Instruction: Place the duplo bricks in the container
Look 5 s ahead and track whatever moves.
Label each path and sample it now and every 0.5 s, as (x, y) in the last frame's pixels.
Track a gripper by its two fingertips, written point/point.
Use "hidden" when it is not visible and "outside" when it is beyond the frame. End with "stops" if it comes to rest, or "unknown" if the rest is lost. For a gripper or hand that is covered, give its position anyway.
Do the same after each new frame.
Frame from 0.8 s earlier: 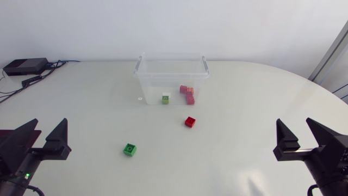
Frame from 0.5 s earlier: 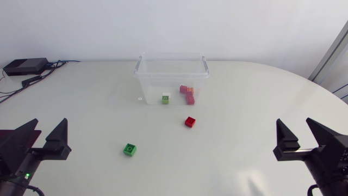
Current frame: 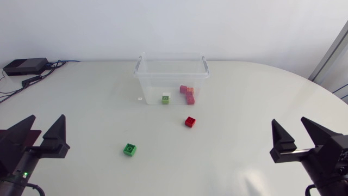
green duplo brick: (130, 150) (130, 150) (130, 150) (130, 150) (130, 150) (131, 151) (127, 148) (124, 123) (130, 85) (145, 60) (152, 76)
red duplo brick: (190, 122) (190, 122) (190, 122) (190, 122) (190, 122) (190, 122) (190, 122) (190, 122) (189, 122) (198, 106) (193, 75)
robot's left gripper: (38, 118)/(69, 118) (47, 92)/(77, 93) (78, 119)/(103, 123) (100, 134)/(120, 144) (116, 143)/(134, 153) (128, 149)/(139, 154) (127, 147)/(134, 150) (123, 122)/(130, 124) (129, 83)/(136, 85) (143, 58)/(150, 59) (144, 58)/(160, 58)
robot's right gripper: (268, 122)/(299, 120) (266, 98)/(296, 95) (241, 108)/(264, 105) (235, 128)/(256, 125) (222, 134)/(239, 125) (205, 131)/(219, 118) (193, 130)/(205, 117) (187, 131)/(197, 118) (187, 128)/(191, 122) (195, 112)/(200, 107) (193, 75)/(199, 69)

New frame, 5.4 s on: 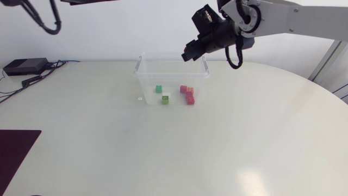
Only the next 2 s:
red duplo brick: (189, 51) (181, 68) (175, 90) stops
robot's left gripper: (109, 5)/(135, 2) (76, 58)/(102, 62) (36, 76)/(69, 81) (20, 95)/(56, 99) (22, 107)/(58, 110)
robot's right gripper: (185, 56)/(192, 52) (174, 67)/(187, 58) (206, 55)/(229, 43) (258, 72)/(291, 60) (279, 98)/(315, 91)

